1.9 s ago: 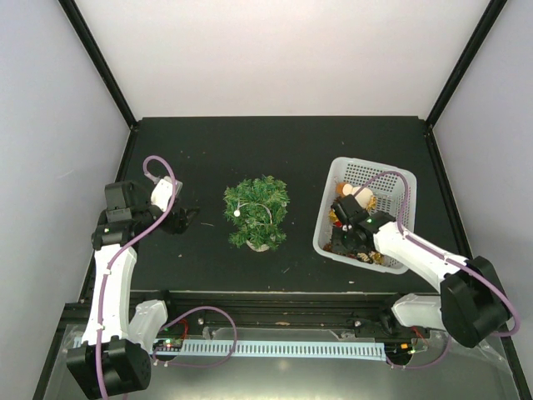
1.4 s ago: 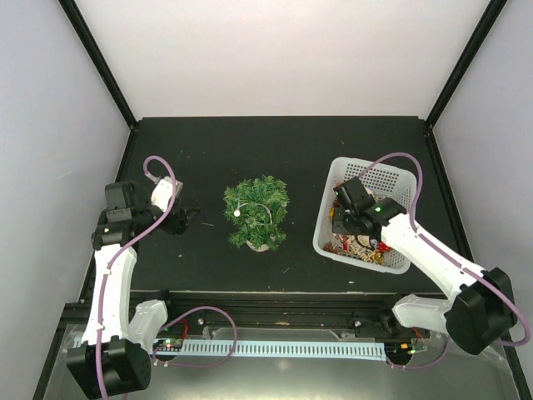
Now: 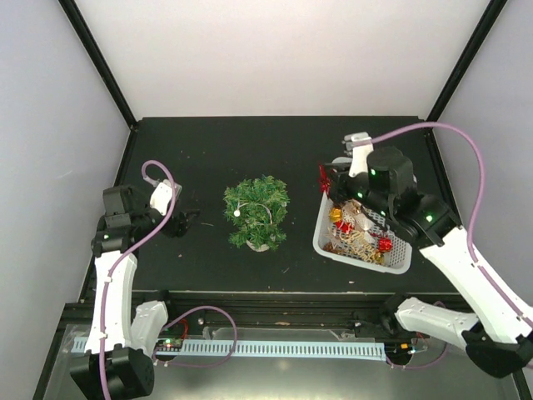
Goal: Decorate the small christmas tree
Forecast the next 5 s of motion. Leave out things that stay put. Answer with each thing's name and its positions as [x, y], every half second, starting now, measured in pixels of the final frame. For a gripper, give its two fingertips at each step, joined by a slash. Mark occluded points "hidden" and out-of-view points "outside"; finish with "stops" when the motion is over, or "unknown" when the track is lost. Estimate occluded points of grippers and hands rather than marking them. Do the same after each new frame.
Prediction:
red star tree topper: [324, 179] [288, 170] [263, 166] [256, 167] [257, 165] [253, 167] stops
robot's right gripper: [325, 167]/[325, 167] [282, 155]/[282, 155] [260, 151]/[260, 151] [255, 156]/[255, 156] stops

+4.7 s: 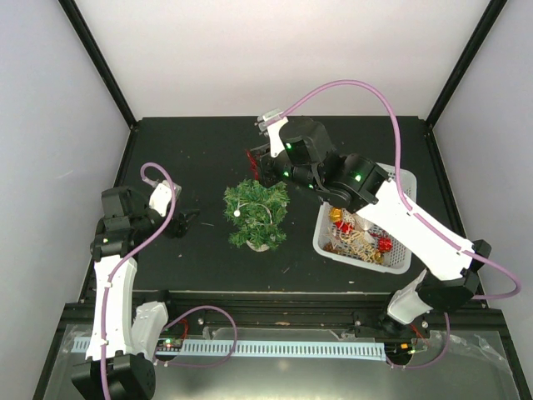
robot's right gripper: [252, 153]/[252, 153] [252, 153]/[252, 153] [250, 154]/[250, 154] [251, 160]/[251, 160] [251, 160]/[251, 160] [251, 160]/[251, 160] [251, 160]/[251, 160] [250, 161]/[251, 160] [248, 164]/[255, 161] [250, 165]/[261, 160] [248, 146]/[270, 137]

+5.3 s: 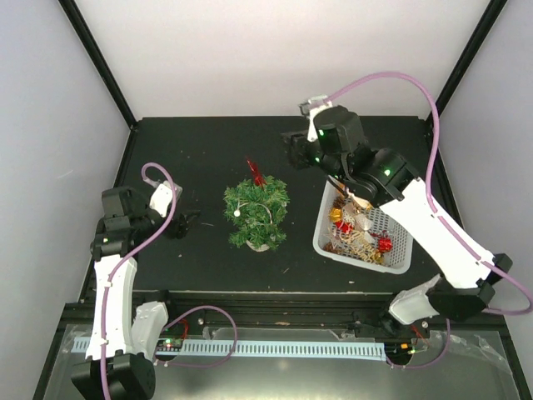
gold gift box ornament: [336, 215] [336, 215] [336, 215] [336, 216] [336, 217] [336, 217] [340, 213] [344, 202] [305, 206] [286, 207] [276, 207]
robot's right gripper: [283, 137]/[307, 133] [334, 194]/[353, 199] [333, 207]/[343, 213] [332, 207]/[339, 211] [334, 211]/[342, 215] [337, 214]/[338, 215] [344, 210]/[344, 210] [349, 197]/[349, 197] [308, 199]/[308, 199] [287, 203]/[287, 203] [278, 200]/[278, 200]

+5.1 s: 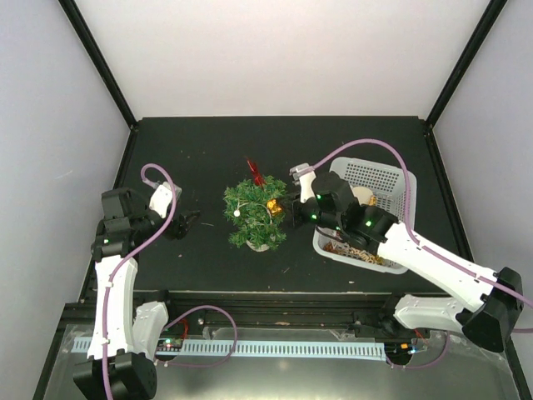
robot's right gripper: [276, 201]/[276, 201] [275, 205]/[275, 205] [273, 206]/[273, 206] [272, 206]/[274, 205] [271, 205]/[279, 202] [292, 203]/[304, 200] [334, 217]/[352, 219] [334, 221]/[350, 226] [337, 221]/[348, 225] [346, 219]/[347, 220] [355, 210]/[355, 210]

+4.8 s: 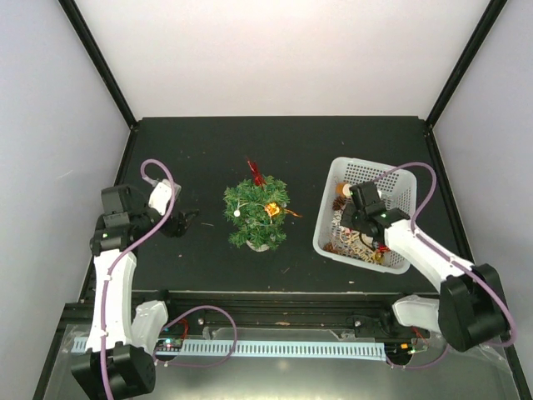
red Santa ornament: hidden [338, 208] [309, 226] [251, 250] [233, 265] [229, 267] [226, 269] [222, 270] [228, 264] [234, 257] [228, 263]
robot's left gripper: [178, 199]/[197, 211] [167, 178]/[189, 199] [176, 190]/[196, 224] [191, 215]/[205, 255] [200, 226]/[207, 258] [212, 241]/[211, 267] [213, 242]/[212, 264] [215, 244]/[214, 258] [215, 237]/[215, 260] stops
robot's right gripper: [351, 217]/[351, 217] [350, 192]/[350, 192] [306, 215]/[306, 215] [243, 241]/[243, 241] [225, 255]/[225, 255] [221, 257]/[221, 257] [219, 260]/[219, 260] [214, 261]/[214, 261] [220, 255]/[220, 255] [228, 247]/[228, 247] [221, 253]/[221, 253]

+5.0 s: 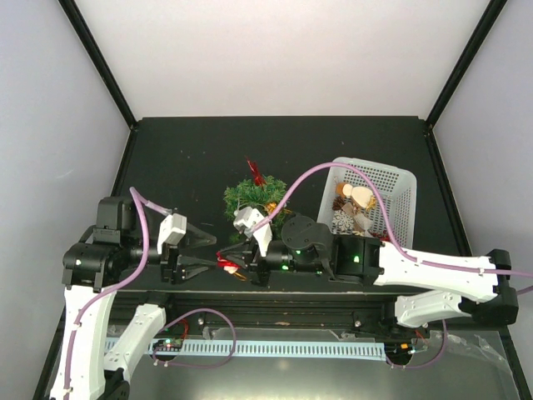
red Santa ornament: [227, 263] [222, 264] [221, 264] [219, 259] [219, 256] [218, 246] [218, 220] [220, 190] [221, 170] stops
robot's left gripper: [216, 239]/[216, 263] [217, 240]/[216, 259] [217, 243]/[216, 261] [216, 250]/[216, 255] [216, 251]/[216, 252] [216, 247]/[216, 248] [209, 210]/[209, 211] [210, 176]/[210, 177] [214, 165]/[214, 165] [221, 173]/[221, 174] [222, 175]/[223, 175]
robot's right gripper: [221, 254]/[221, 254] [215, 255]/[215, 255] [213, 256]/[213, 256] [211, 251]/[211, 251] [211, 250]/[212, 248] [206, 258]/[218, 235] [265, 207]/[287, 187] [279, 214]/[303, 198] [292, 204]/[316, 191] stops

